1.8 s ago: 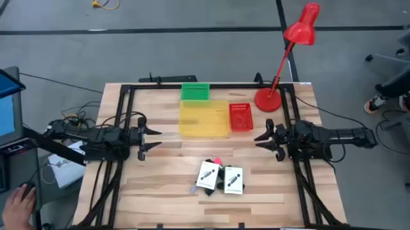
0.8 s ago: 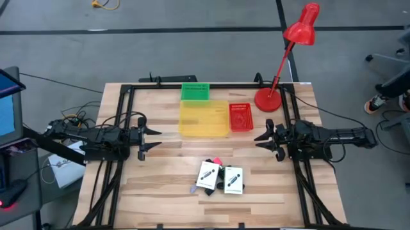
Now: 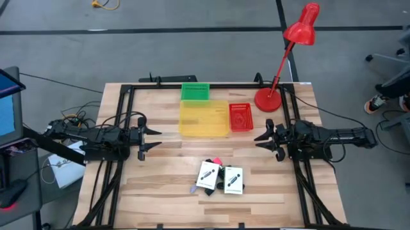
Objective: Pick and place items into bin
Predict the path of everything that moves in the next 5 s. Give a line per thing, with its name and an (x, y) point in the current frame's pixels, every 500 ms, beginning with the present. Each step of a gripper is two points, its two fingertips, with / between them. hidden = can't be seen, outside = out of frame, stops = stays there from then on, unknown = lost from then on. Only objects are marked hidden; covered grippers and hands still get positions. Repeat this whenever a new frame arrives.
robot's right gripper: (255, 144)/(254, 140) (255, 144)/(254, 140) (255, 144)/(254, 140) (259, 119)/(260, 115) (255, 127)/(256, 124) (251, 148)/(252, 142) (250, 160)/(250, 154) (246, 166)/(247, 160) (244, 171)/(244, 165) (242, 173)/(242, 167) (240, 174)/(240, 168)

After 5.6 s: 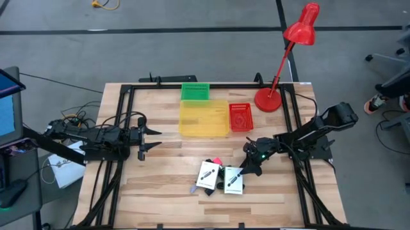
white product box: (234, 180) (234, 180) (234, 180) (234, 180) (233, 181) (233, 181) (234, 179) (234, 177) (234, 177) (234, 179) (231, 172)

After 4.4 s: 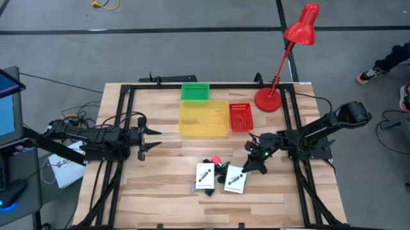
white product box: (235, 179) (231, 179) (231, 146) (238, 118) (244, 110) (245, 114) (243, 118) stops
robot's right gripper: (242, 172)/(241, 171) (238, 171)/(237, 170) (239, 142)/(239, 140) (246, 117)/(247, 116) (253, 107)/(254, 105) (251, 113)/(251, 112) (249, 117)/(249, 115) stops

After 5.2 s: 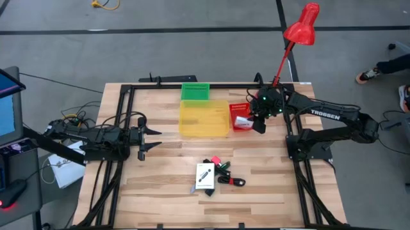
robot's right gripper: (247, 119)/(248, 115) (246, 118)/(247, 112) (245, 119)/(246, 113) (239, 137)/(238, 131) (230, 150)/(230, 145) (212, 169)/(215, 165) (210, 173)/(214, 171) (212, 173)/(217, 173) (208, 179)/(213, 178) (207, 182)/(213, 181) (209, 178)/(215, 178)

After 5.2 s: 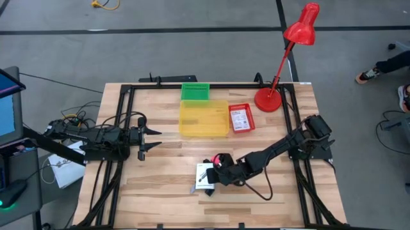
white product box: (205, 176) (205, 176) (205, 176) (203, 177) (201, 178) (198, 179) stops
small black power adapter: (209, 190) (209, 190) (209, 190) (213, 198) (216, 206) stops
robot's right gripper: (209, 178)/(215, 177) (210, 178)/(216, 177) (210, 177)/(216, 177) (206, 180)/(213, 180) (205, 180)/(209, 179) (207, 180)/(207, 180) (206, 181)/(206, 181) (203, 181)/(203, 181) (213, 168)/(213, 168) (235, 151)/(235, 151) (251, 145)/(251, 145)

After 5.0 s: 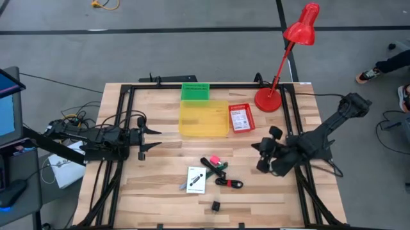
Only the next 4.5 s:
robot's left gripper: (162, 134)/(162, 143) (162, 134)/(162, 142) (160, 126)/(161, 134) (159, 124)/(160, 131) (165, 138)/(165, 145) (170, 148)/(169, 155) (170, 156)/(170, 161) (174, 165)/(175, 169) (180, 167)/(182, 172) (181, 166)/(183, 170)
robot's right gripper: (251, 145)/(251, 145) (249, 147)/(249, 147) (254, 144)/(254, 144) (259, 134)/(259, 134) (259, 134)/(259, 134) (259, 135)/(259, 135) (257, 137)/(257, 137) (256, 139)/(256, 139) (254, 142)/(254, 142) (254, 142)/(254, 142)

